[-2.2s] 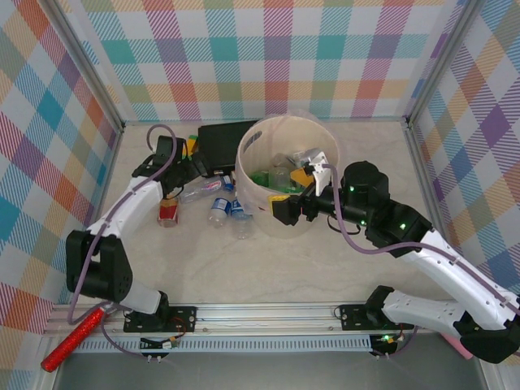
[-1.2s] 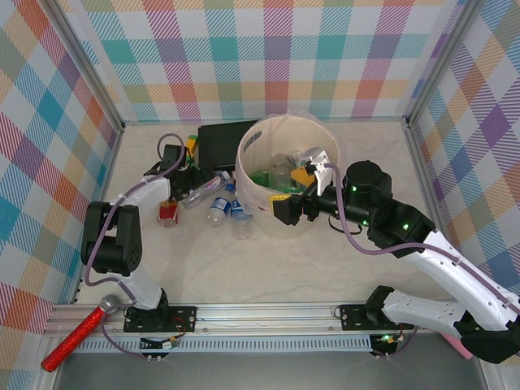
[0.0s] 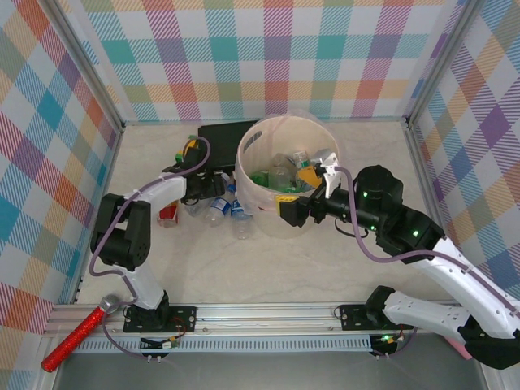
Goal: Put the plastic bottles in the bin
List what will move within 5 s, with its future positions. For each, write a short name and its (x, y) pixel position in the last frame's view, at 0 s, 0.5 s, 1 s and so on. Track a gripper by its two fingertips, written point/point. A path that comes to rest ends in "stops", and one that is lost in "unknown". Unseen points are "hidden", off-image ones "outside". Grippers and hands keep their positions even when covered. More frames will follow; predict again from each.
clear bottle with pink label: (206, 194) (208, 196) (213, 197) (211, 195) (209, 187) (216, 162) (240, 145) (265, 155) (290, 165) (296, 167) (295, 165)
blue-label bottle with blue cap: (219, 206) (219, 208) (222, 219) (221, 222) stops
blue-label bottle with white cap: (240, 214) (240, 217) (245, 228) stops
robot's left gripper: (193, 194)/(217, 190) (197, 198)/(217, 194) (200, 206)/(219, 203) (205, 203)/(219, 202) (200, 196)/(214, 193) (202, 166)/(218, 164) (241, 146)/(257, 147) (294, 151)/(310, 154) (284, 145)/(312, 149) (241, 144)/(275, 147) (195, 177)/(229, 172)
robot's right gripper: (276, 198)/(298, 175) (278, 200)/(300, 177) (276, 200)/(298, 178) (278, 200)/(300, 177) (275, 200)/(297, 178) (278, 196)/(302, 175) (291, 190)/(318, 172) (306, 187)/(334, 170) (309, 188)/(338, 171) (291, 194)/(318, 175) (274, 196)/(297, 176)

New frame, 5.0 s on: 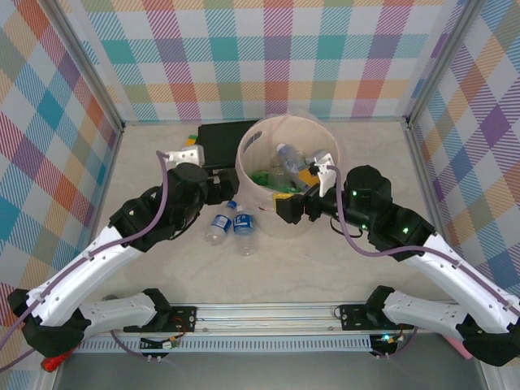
bottle with red and gold label: hidden hidden (168, 208) (168, 208) (169, 208) (170, 208) (172, 197) (188, 172) (227, 153) (267, 143) (285, 148)
robot's left gripper: (196, 177)/(229, 172) (161, 200)/(192, 186) (153, 202)/(180, 187) (158, 186)/(178, 179) (160, 191)/(178, 189) (165, 199)/(173, 198) (163, 187)/(171, 185) (172, 156)/(181, 152) (218, 126)/(227, 124) (259, 109)/(269, 109) (296, 111)/(307, 115)
robot's right gripper: (274, 196)/(297, 176) (262, 202)/(283, 180) (261, 211)/(279, 188) (266, 218)/(282, 193) (265, 218)/(281, 192) (264, 217)/(281, 192) (264, 214)/(283, 190) (272, 204)/(295, 183) (293, 192)/(322, 173) (311, 186)/(344, 170) (320, 185)/(354, 170)

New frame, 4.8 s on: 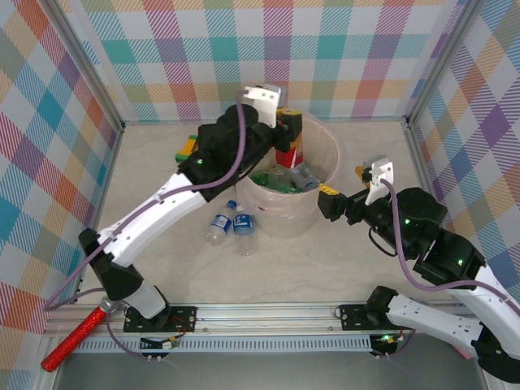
bottle with red and gold label: (288, 143) (279, 156) (264, 165) stops
blue-label bottle with blue cap: (220, 223) (220, 223) (220, 223) (220, 223) (220, 223) (219, 223) (219, 222) (218, 221) (215, 216) (207, 186) (226, 146)
robot's left gripper: (288, 110)/(299, 113) (293, 110)/(310, 117) (272, 104)/(308, 115) (231, 131)/(268, 136) (188, 177)/(221, 173) (182, 203)/(208, 198) (204, 214)/(225, 213) (208, 220)/(228, 221) (209, 223)/(224, 224) (194, 186)/(210, 185) (220, 145)/(239, 148)
robot's right gripper: (320, 185)/(353, 169) (321, 187)/(355, 172) (315, 189)/(348, 173) (305, 190)/(337, 173) (294, 192)/(324, 174) (289, 193)/(317, 173) (300, 195)/(328, 174) (300, 198)/(328, 176) (298, 197)/(326, 176) (296, 194)/(325, 174) (298, 193)/(328, 174)

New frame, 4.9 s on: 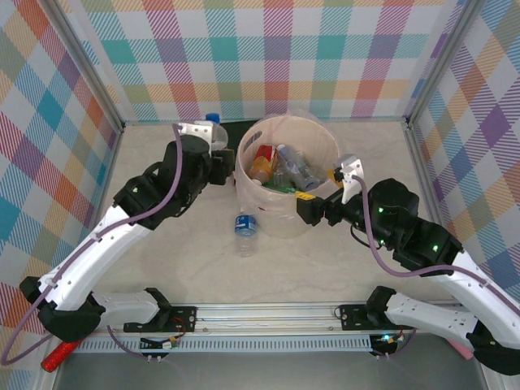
blue-label bottle with blue cap: (214, 148) (275, 137) (300, 155) (300, 178) (297, 184) stops
blue-label bottle with white cap: (245, 232) (245, 232) (245, 232) (245, 232) (245, 232) (245, 232) (245, 232) (245, 232) (243, 230) (231, 220) (198, 193)
robot's left gripper: (208, 151)/(226, 153) (266, 138)/(284, 144) (297, 145)/(315, 154) (284, 140)/(318, 155) (245, 131)/(282, 138) (176, 158)/(204, 146) (193, 206)/(215, 194) (216, 235)/(238, 227) (231, 242)/(252, 235) (227, 235)/(242, 230) (193, 208)/(210, 205)
robot's right gripper: (297, 193)/(326, 173) (315, 201)/(345, 182) (327, 203)/(357, 184) (324, 203)/(355, 184) (318, 202)/(348, 183) (293, 200)/(321, 179) (290, 197)/(318, 177) (286, 196)/(314, 176) (289, 196)/(316, 175) (279, 193)/(307, 174) (257, 183)/(282, 165)

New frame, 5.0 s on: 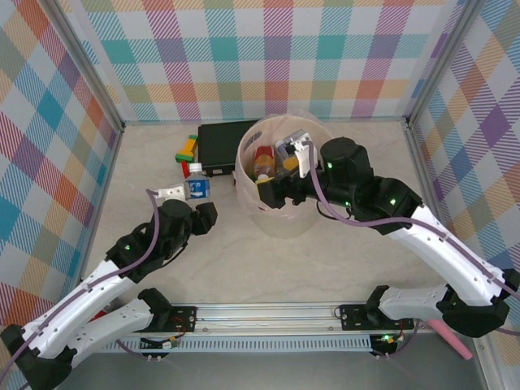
blue-label bottle with white cap: (197, 193) (210, 186) (215, 184) (215, 184) (233, 171) (263, 149) (287, 131) (293, 123) (312, 123) (311, 141) (309, 158)
robot's left gripper: (193, 209)/(211, 206) (203, 191)/(221, 195) (211, 195)/(227, 202) (211, 196)/(227, 203) (191, 191)/(219, 202) (179, 191)/(208, 199) (180, 191)/(209, 199) stops
robot's right gripper: (258, 183)/(283, 165) (235, 167)/(255, 153) (218, 162)/(233, 156) (215, 161)/(222, 158) (233, 143)/(239, 140) (290, 107)/(299, 104) (277, 118)/(287, 114) (278, 116)/(287, 112) (306, 119)/(315, 116) (305, 132)/(315, 129) (299, 141)/(321, 135)

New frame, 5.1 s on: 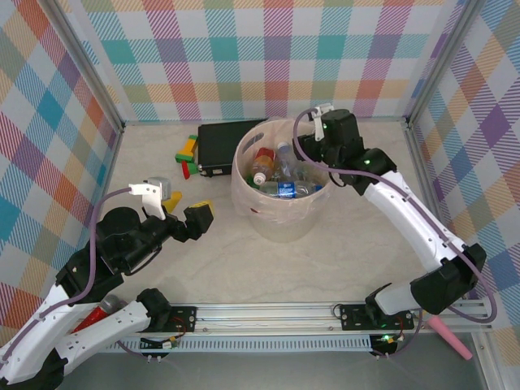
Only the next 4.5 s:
blue-label bottle with white cap: (309, 158) (311, 158) (310, 159) (314, 166) stops
robot's left gripper: (183, 194)/(212, 202) (183, 194)/(212, 202) (183, 195)/(213, 201) (188, 195)/(219, 191) (198, 202)/(219, 186) (221, 192)/(237, 174) (224, 193)/(238, 177) (190, 212)/(206, 194) (215, 201)/(227, 182) (228, 196)/(234, 176)
robot's right gripper: (300, 140)/(323, 134) (318, 121)/(324, 120) (314, 133)/(323, 132) (305, 138)/(338, 132) (306, 149)/(337, 143) (304, 152)/(334, 146) (304, 154)/(334, 147) stops

